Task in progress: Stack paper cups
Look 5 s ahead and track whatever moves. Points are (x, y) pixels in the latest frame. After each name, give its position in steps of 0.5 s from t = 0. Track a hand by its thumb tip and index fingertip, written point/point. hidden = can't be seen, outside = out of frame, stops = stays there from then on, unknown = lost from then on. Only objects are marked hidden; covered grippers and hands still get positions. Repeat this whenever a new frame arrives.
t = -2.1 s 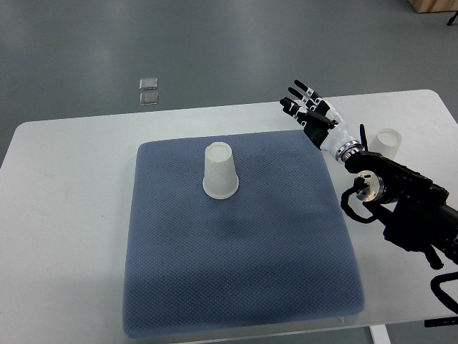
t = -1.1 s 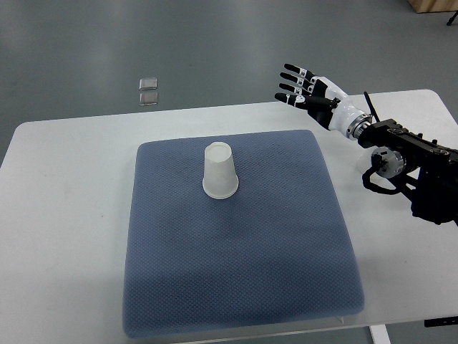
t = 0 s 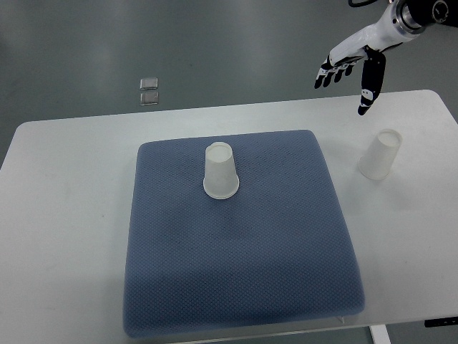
white paper cup: (379, 155) (379, 155) (379, 155) (379, 155) (379, 155) (379, 155) (379, 155) (379, 155) (381, 148) (388, 106) (370, 55)
five-fingered robot hand: (361, 113)/(316, 87) (393, 112)/(347, 81) (401, 126)/(364, 92) (400, 137)/(369, 103) (397, 147)/(372, 112) (397, 154)/(373, 119) (390, 156)/(368, 125) (385, 157)/(367, 132) (384, 146)/(373, 132) (392, 102)/(378, 87) (379, 48)/(361, 33)

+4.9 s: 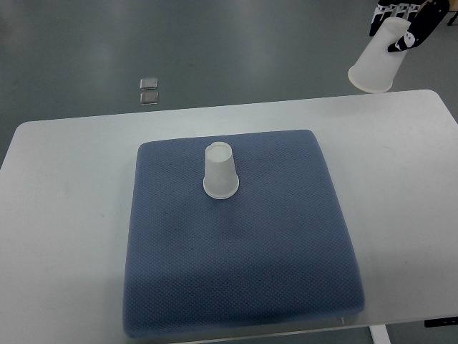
white paper cup: (381, 57) (320, 53) (243, 74) (209, 101) (206, 123) (211, 127) (213, 130) (214, 133) (215, 137) (220, 140) (223, 145)
five-fingered robot hand: (389, 49)/(371, 34) (327, 46)/(308, 31) (246, 69)/(227, 54) (210, 96)/(192, 82) (207, 119)/(189, 106) (212, 123)/(195, 110) (214, 126)/(197, 113) (215, 130)/(199, 117) (217, 133)/(200, 120) (222, 138)/(206, 125) (225, 143)/(209, 128)

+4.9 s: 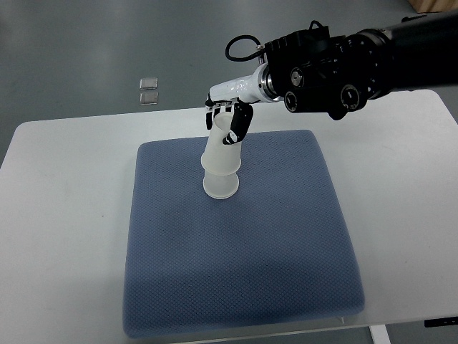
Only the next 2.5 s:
white paper cup: (223, 144) (223, 147) (221, 157) (220, 168) stops
five-fingered robot hand: (224, 142)/(209, 128) (228, 146)/(208, 125) (222, 139)/(203, 113) (217, 132)/(198, 102) (236, 94)/(234, 69) (255, 55)/(270, 37)

